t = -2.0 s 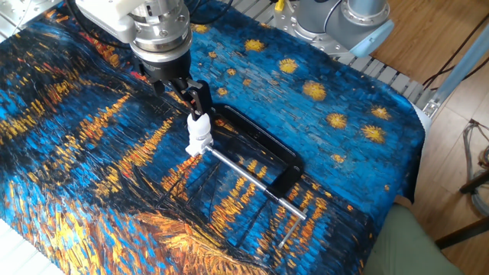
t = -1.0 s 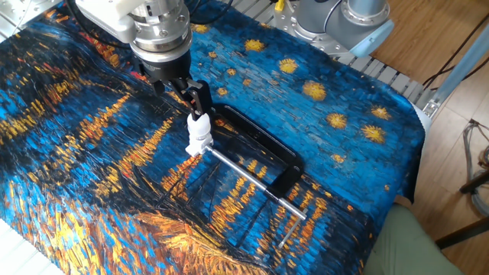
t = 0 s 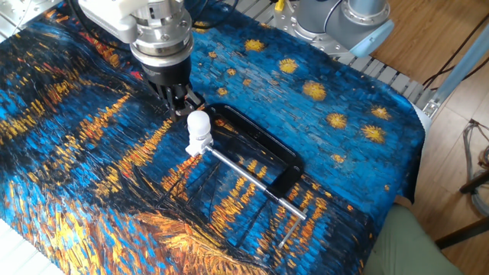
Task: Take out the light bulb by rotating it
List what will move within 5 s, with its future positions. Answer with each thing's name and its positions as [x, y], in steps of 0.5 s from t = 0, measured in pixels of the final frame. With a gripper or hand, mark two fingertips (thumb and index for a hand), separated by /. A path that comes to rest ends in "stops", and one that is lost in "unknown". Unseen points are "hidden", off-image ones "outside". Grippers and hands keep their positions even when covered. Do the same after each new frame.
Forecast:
gripper: [178, 116]/[178, 116] [179, 117]/[178, 117] [180, 119]/[180, 118] [180, 120]/[180, 119] [180, 120]/[180, 120] [180, 121]/[179, 121] [181, 120]/[177, 117] [198, 107]/[184, 99] [201, 100]/[188, 93] [203, 91]/[190, 84] [206, 87]/[194, 80]

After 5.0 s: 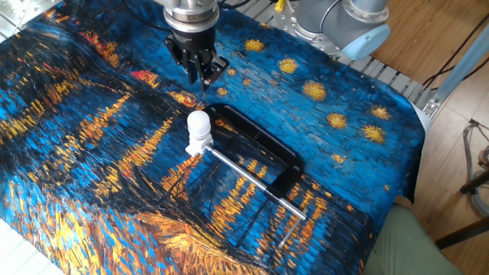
gripper: [207, 87]/[194, 80] [204, 87]/[193, 81] [210, 84]/[196, 78] [216, 83]/[202, 77] [214, 104]/[199, 98] [213, 115]/[194, 107] [212, 118]/[190, 110] [211, 119]/[188, 112] [212, 122]/[190, 115] [209, 125]/[190, 117] [207, 124]/[190, 117]

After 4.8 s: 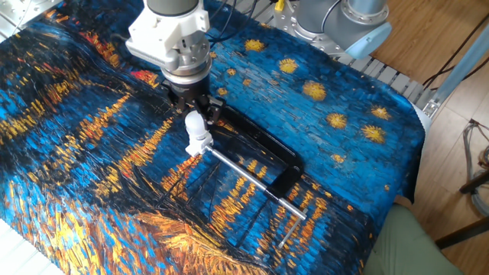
hand on the left: outside outside outside outside [350, 251]/[327, 236] [329, 238]/[307, 222] [315, 230]/[294, 213] stops
gripper: [208, 125]/[190, 117] [206, 124]/[191, 117] [205, 125]/[193, 119] [200, 126]/[187, 119] [202, 126]/[185, 116] [202, 125]/[185, 116] [202, 125]/[184, 116] [201, 125]/[185, 117] [200, 126]/[186, 119] [200, 126]/[186, 121] [196, 122]/[180, 118]

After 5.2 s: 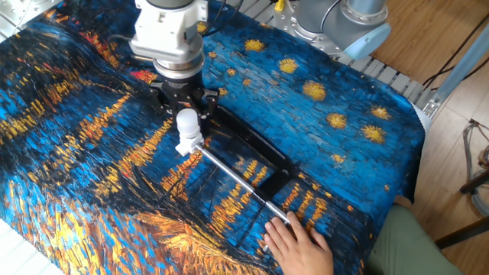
white bulb socket: [189, 144] [188, 145] [187, 147] [186, 147] [183, 152] stops
gripper: [193, 121]/[177, 118] [190, 123]/[173, 122] [189, 123]/[172, 124] [188, 123]/[172, 125] [190, 124]/[174, 129] [195, 120]/[167, 131] [196, 111]/[163, 124] [198, 99]/[165, 103] [204, 102]/[174, 96] [206, 114]/[180, 103] [205, 123]/[180, 112]

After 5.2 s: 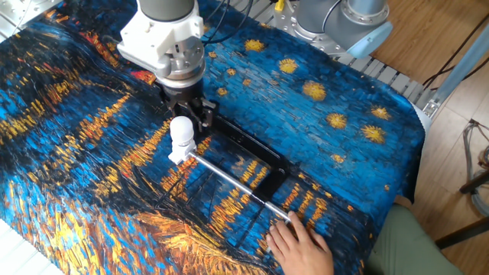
white light bulb: [182, 130] [182, 130] [182, 130] [181, 130] [179, 131] [177, 134] [177, 136] [178, 134] [178, 134] [184, 128] [190, 121]
white bulb socket: [183, 152] [183, 152] [183, 152] [183, 152] [182, 152] [181, 154] [180, 155] [182, 154] [182, 154] [188, 147] [193, 141]
hand on the left: [312, 230]/[290, 212] [311, 226]/[291, 212] [290, 208]/[266, 201] [269, 193]/[240, 188] [268, 193]/[243, 183] [268, 193]/[246, 183] [268, 194]/[247, 183] [269, 194]/[248, 183] [269, 194]/[248, 183] [270, 192]/[249, 180] [271, 189]/[250, 178]
hand on the right: outside outside outside [298, 204]/[285, 191] [267, 187]/[256, 182] [266, 187]/[256, 182] [266, 187]/[256, 182] [266, 186]/[256, 182] [266, 186]/[256, 182] [266, 183]/[259, 180] [267, 181]/[262, 178]
gripper: [203, 127]/[180, 115] [201, 130]/[178, 118] [198, 131]/[176, 120] [195, 131]/[177, 122] [192, 131]/[177, 124] [189, 135]/[175, 128] [192, 136]/[169, 128] [197, 124]/[174, 116] [200, 110]/[179, 101] stops

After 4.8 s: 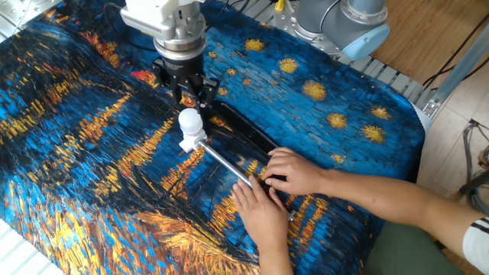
white bulb socket: [193, 141] [193, 141] [193, 141] [193, 141] [193, 141] [193, 141] [193, 141] [192, 142] [192, 142] [187, 148] [187, 148]
gripper: [201, 110]/[180, 101] [200, 111]/[179, 102] [201, 117]/[180, 107] [201, 121]/[181, 112] [200, 123]/[183, 115] [197, 121]/[185, 115] [194, 122]/[185, 118] [193, 123]/[187, 120] [190, 125]/[187, 123] [187, 126]/[185, 126] [187, 129]/[186, 129]

